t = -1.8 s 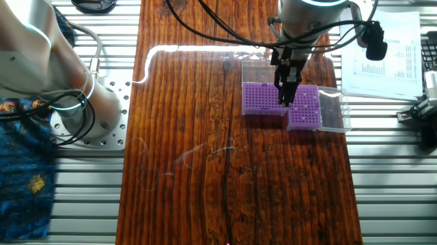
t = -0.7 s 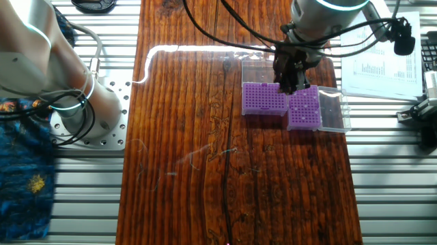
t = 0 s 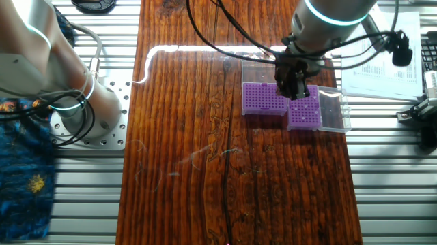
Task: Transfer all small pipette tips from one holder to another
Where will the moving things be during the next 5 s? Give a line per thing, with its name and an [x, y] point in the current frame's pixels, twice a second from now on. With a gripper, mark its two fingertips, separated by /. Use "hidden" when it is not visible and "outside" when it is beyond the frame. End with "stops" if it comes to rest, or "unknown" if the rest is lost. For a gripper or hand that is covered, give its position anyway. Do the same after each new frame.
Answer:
gripper: [280, 93]/[280, 93] [282, 93]/[282, 93] [297, 91]/[297, 91] [298, 89]/[298, 89] [299, 89]/[299, 89] [299, 89]/[299, 89] [304, 91]/[304, 91] [308, 87]/[308, 87] [307, 90]/[307, 90] [299, 91]/[302, 96] [299, 91]/[303, 97]

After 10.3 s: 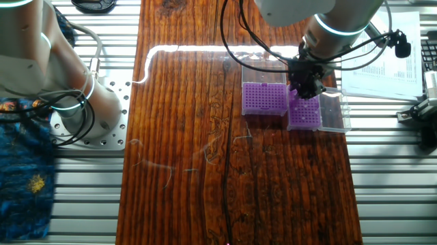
small clear pipette tip: [294, 97] [294, 97] [294, 97] [294, 97] [294, 97] [294, 96] [294, 91] [290, 82] [277, 84] stops
gripper: [294, 92]/[298, 98] [295, 93]/[298, 98] [294, 93]/[298, 99] [294, 93]/[298, 99] [296, 96]/[296, 96] [296, 94]/[297, 95] [297, 89]/[297, 89] [291, 83]/[292, 83] [279, 83]/[279, 83] stops

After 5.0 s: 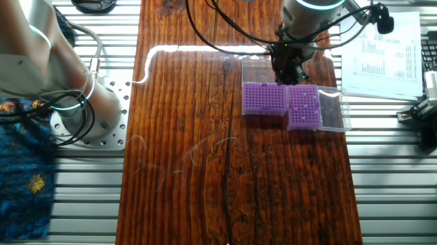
small clear pipette tip: [277, 84] [267, 86] [260, 87] [257, 87] [254, 86] stops
gripper: [280, 83]/[280, 83] [271, 85]/[271, 85] [263, 86]/[263, 86] [258, 85]/[258, 86] [256, 85]/[256, 85] stops

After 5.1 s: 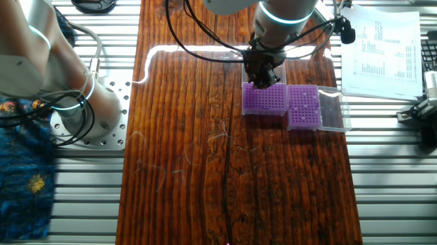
gripper: [254, 85]/[254, 86] [252, 83]/[256, 88] [264, 79]/[268, 84] [276, 81]/[281, 86] [279, 85]/[284, 89] [279, 84]/[284, 89] [280, 86]/[283, 88] [281, 86]/[282, 87] [288, 84]/[288, 84] [302, 89]/[302, 89] [308, 93]/[308, 93]

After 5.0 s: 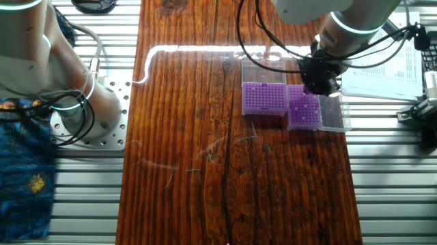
small clear pipette tip: [305, 96] [305, 96] [305, 96] [305, 95] [305, 95] [305, 95] [305, 95] [305, 93] [305, 91] [297, 86] [288, 81]
gripper: [308, 93]/[308, 93] [304, 92]/[307, 96] [305, 94]/[306, 96] [304, 93]/[307, 96] [303, 93]/[307, 98] [303, 93]/[307, 98] [305, 95]/[305, 96] [305, 94]/[306, 95] [307, 90]/[307, 91] [302, 85]/[303, 85] [288, 80]/[289, 81]

